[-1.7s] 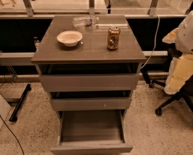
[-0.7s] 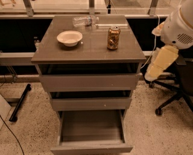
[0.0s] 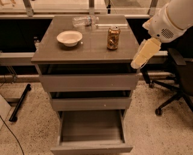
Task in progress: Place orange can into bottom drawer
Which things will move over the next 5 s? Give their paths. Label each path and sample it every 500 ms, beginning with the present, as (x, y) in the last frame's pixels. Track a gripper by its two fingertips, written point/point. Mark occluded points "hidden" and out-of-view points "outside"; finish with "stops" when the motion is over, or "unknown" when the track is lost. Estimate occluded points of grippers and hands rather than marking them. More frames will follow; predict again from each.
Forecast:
orange can: (114, 38) (114, 38) (114, 38) (114, 38) (114, 38) (114, 38) (114, 38) (114, 38) (114, 37) (115, 36) (117, 36)
robot gripper: (135, 66)/(144, 26) (127, 61)/(140, 24) (120, 56)/(136, 22) (111, 50)/(130, 21) (106, 47)/(126, 22) (105, 42)/(124, 23) (104, 39)/(121, 24) (105, 37)/(117, 26) (107, 35)/(114, 27) (108, 34)/(115, 27) (109, 36)/(116, 24)

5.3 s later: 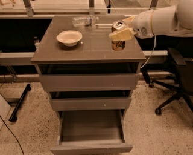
orange can: (119, 35) (109, 52) (99, 70) (98, 73) (96, 78) (96, 85) (96, 92) (97, 98) (97, 101) (97, 103) (97, 106)
robot gripper: (110, 36)/(118, 23) (100, 54)/(107, 39) (89, 72)/(95, 58) (89, 75)/(95, 61) (87, 81)/(93, 67) (88, 87)/(94, 74) (89, 94)/(95, 81) (90, 100)/(96, 88) (90, 102)/(96, 91) (90, 104)/(96, 93) (90, 107)/(97, 97)

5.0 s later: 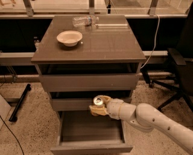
orange can: (97, 106) (97, 110) (97, 113) (97, 117) (96, 119) (95, 121) (95, 122) (96, 125) (97, 127) (98, 127) (100, 128)
robot gripper: (90, 107)/(97, 97) (91, 110)/(97, 101) (91, 114)/(98, 104) (91, 116)/(97, 109) (91, 118)/(97, 111) (90, 120)/(96, 113) (90, 121)/(96, 115) (91, 123)/(98, 118) (92, 124)/(99, 120) (93, 125)/(100, 120) (95, 125)/(104, 121)

